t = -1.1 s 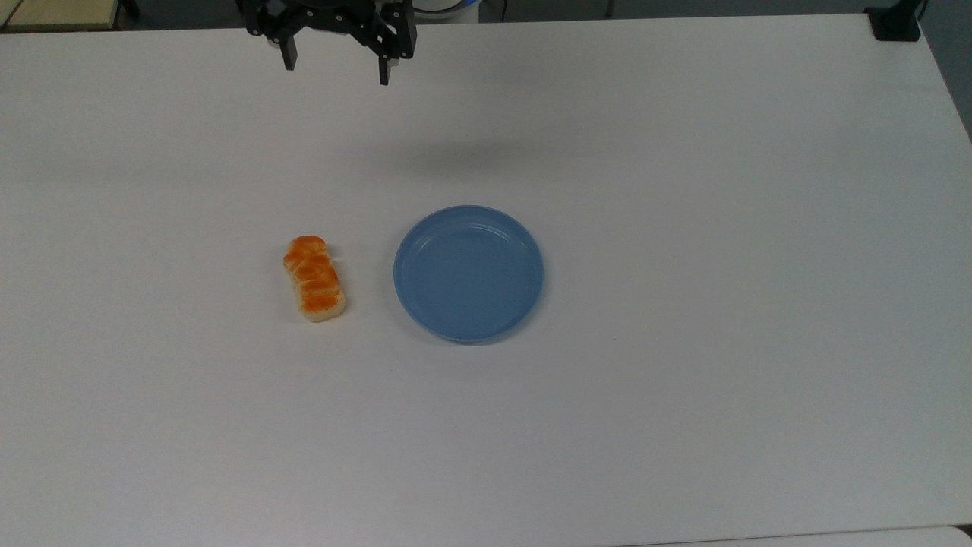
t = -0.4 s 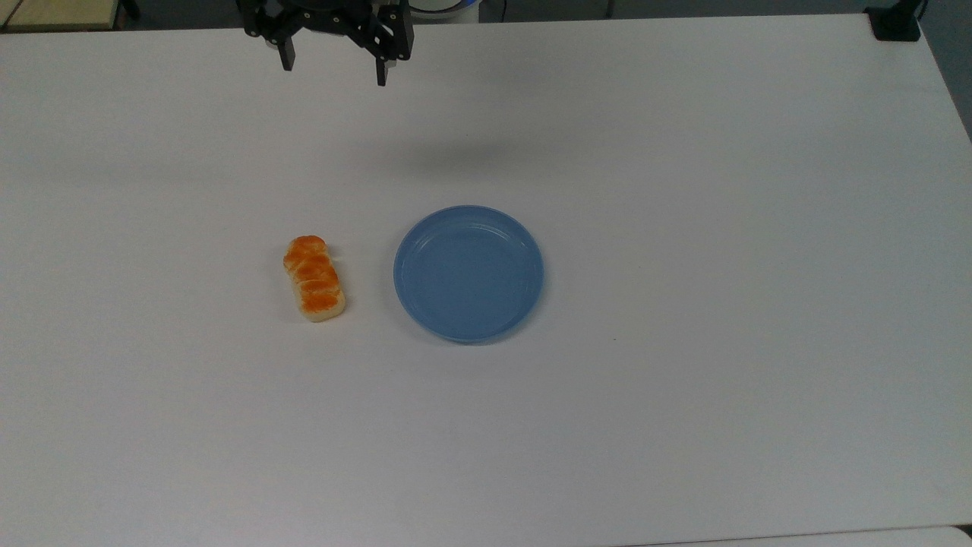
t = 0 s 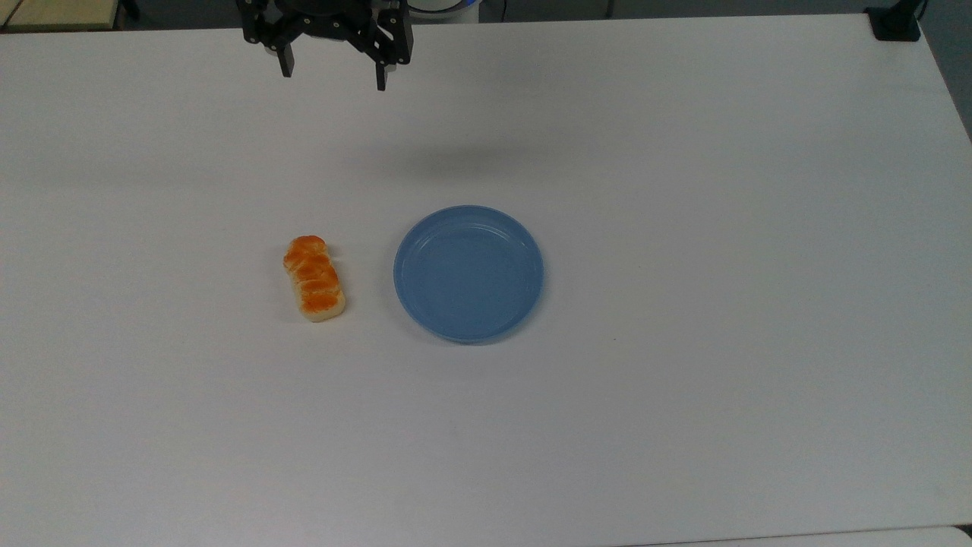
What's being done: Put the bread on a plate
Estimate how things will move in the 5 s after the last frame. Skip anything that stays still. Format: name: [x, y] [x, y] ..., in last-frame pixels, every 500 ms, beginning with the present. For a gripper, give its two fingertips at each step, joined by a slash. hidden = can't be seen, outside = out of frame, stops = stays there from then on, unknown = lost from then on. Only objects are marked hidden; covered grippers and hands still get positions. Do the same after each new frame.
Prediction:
golden bread loaf: [314, 278] [314, 278] [314, 278] [314, 278] [314, 278] [308, 279] [315, 264] [425, 254] [466, 269] [471, 275] [471, 275]
gripper: [292, 71]/[376, 82] [277, 101]/[361, 110] [279, 199]/[355, 207] [285, 251]/[355, 247] [270, 278]/[337, 270] [286, 295]/[335, 292] [296, 280]/[336, 285] [409, 262]/[452, 267] [443, 278]/[486, 282] [443, 277]/[503, 282] [413, 194]/[489, 202]

